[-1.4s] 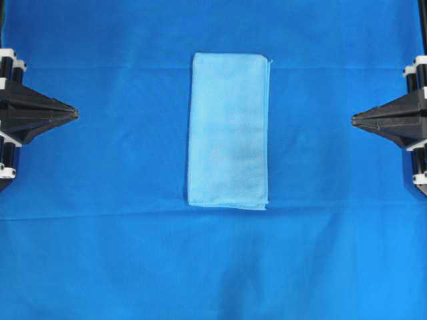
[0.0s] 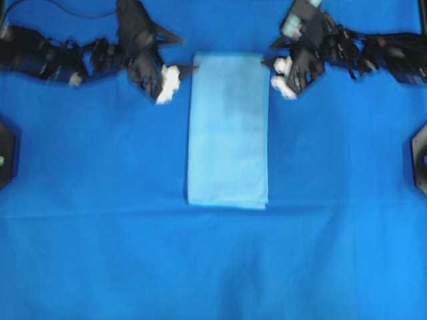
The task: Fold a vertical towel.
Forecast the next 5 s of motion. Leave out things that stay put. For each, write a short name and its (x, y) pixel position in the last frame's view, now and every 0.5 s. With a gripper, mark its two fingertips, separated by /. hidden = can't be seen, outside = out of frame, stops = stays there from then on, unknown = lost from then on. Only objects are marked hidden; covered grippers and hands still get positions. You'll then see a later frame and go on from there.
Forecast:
light blue towel: (229, 131) (229, 131) (230, 128) (232, 123) (232, 118) (232, 114) (232, 124) (232, 135) stops
robot's left gripper: (184, 38)/(201, 69) (194, 47)/(207, 69) (200, 57)/(203, 62) (197, 32)/(200, 37) (194, 22)/(197, 27) (192, 64)/(194, 70) (189, 134)/(189, 140) (199, 151)/(199, 157) (201, 151)/(201, 160) (190, 146)/(189, 181) (163, 129)/(160, 167)
robot's right gripper: (257, 68)/(272, 39) (256, 72)/(271, 46) (260, 66)/(266, 56) (264, 40)/(270, 30) (263, 29)/(270, 18) (268, 60)/(273, 48) (269, 128)/(272, 116) (267, 141)/(269, 129) (263, 152)/(266, 135) (273, 170)/(276, 132) (298, 155)/(299, 110)

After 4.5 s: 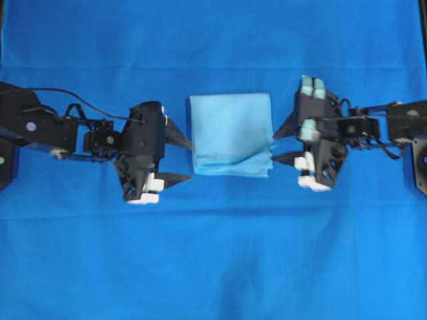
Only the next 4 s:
robot's left gripper: (193, 145)/(191, 181) (166, 131)/(163, 169) (102, 116)/(97, 157) (63, 124)/(57, 162) stops
robot's right gripper: (271, 168)/(275, 131) (295, 157)/(296, 112) (355, 146)/(353, 98) (366, 158)/(363, 114) stops

